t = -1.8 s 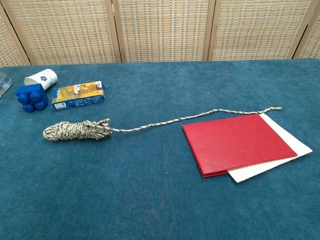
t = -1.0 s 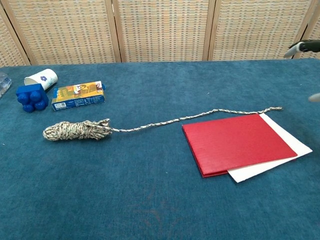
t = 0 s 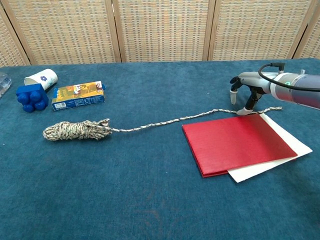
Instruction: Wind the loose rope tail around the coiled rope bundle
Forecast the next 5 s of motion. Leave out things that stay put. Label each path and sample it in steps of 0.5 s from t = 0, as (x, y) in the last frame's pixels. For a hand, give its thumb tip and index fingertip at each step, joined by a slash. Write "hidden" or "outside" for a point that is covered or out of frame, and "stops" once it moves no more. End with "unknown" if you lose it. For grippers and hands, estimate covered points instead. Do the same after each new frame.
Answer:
left robot hand: outside outside outside outside outside outside outside outside (53, 140)/(72, 106) (59, 142)/(75, 115) (69, 136)/(79, 119)
right robot hand: (238, 113)/(234, 104) (239, 114)/(236, 106) (243, 112)/(241, 106) (243, 112)/(241, 108) (242, 113)/(242, 109) (240, 111)/(240, 108) (242, 103)/(241, 100) (246, 104)/(246, 101) (257, 106)/(256, 103) (263, 107)/(261, 104) (264, 107)/(263, 104)

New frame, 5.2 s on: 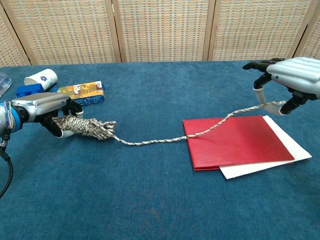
coiled rope bundle with loose tail: (110, 128) (117, 112) (131, 97) (138, 99) (135, 104) (131, 111) (144, 90) (168, 46) (181, 33) (183, 38) (183, 50)
left robot hand: (73, 133)/(81, 120) (81, 115)/(88, 102) (98, 102)/(103, 88) (111, 105)/(117, 92) (112, 111)/(118, 99) (109, 120)/(119, 106) (117, 104)/(126, 87) (140, 64)/(146, 47) (153, 47)/(154, 31) (157, 49)/(155, 34) (160, 60)/(158, 45)
right robot hand: (265, 107)/(263, 104) (267, 94)/(265, 90) (266, 74)/(263, 70) outside outside outside outside (258, 9)/(259, 4) (257, 34)/(259, 29) (248, 42)/(248, 37) (228, 28)/(227, 22)

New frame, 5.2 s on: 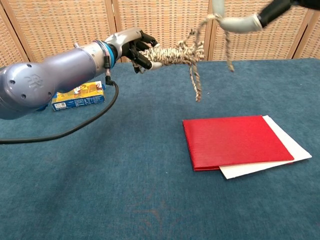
coiled rope bundle with loose tail: (183, 54) (182, 67) (185, 80) (185, 86) (185, 80) (187, 63) (184, 44) (182, 34) (178, 32) (176, 30) (179, 26)
left robot hand: (161, 64)/(159, 49) (167, 81)/(166, 66) (171, 90)/(173, 75) (168, 95)/(173, 79) (163, 91)/(169, 75) (162, 76)/(168, 59) (159, 57)/(161, 41) (159, 46)/(157, 32) (158, 44)/(153, 31) (158, 40)/(151, 29) (159, 35)/(153, 22)
right robot hand: (221, 23)/(218, 16) outside outside outside outside (213, 23)/(213, 18) (227, 43)/(227, 39) (230, 54)/(231, 49) (227, 50)/(227, 45) (227, 57)/(227, 52) (234, 69)/(227, 53)

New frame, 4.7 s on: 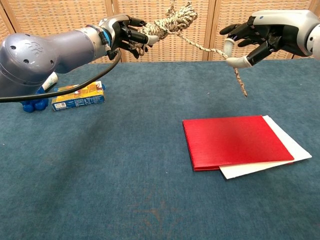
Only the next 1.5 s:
coiled rope bundle with loose tail: (176, 29) (182, 23) (157, 15) (158, 32)
left robot hand: (158, 39)/(150, 28) (159, 32)/(154, 19) (158, 4)/(154, 0) outside
right robot hand: (227, 61)/(227, 56) (239, 74)/(227, 50) (310, 79)/(294, 25) outside

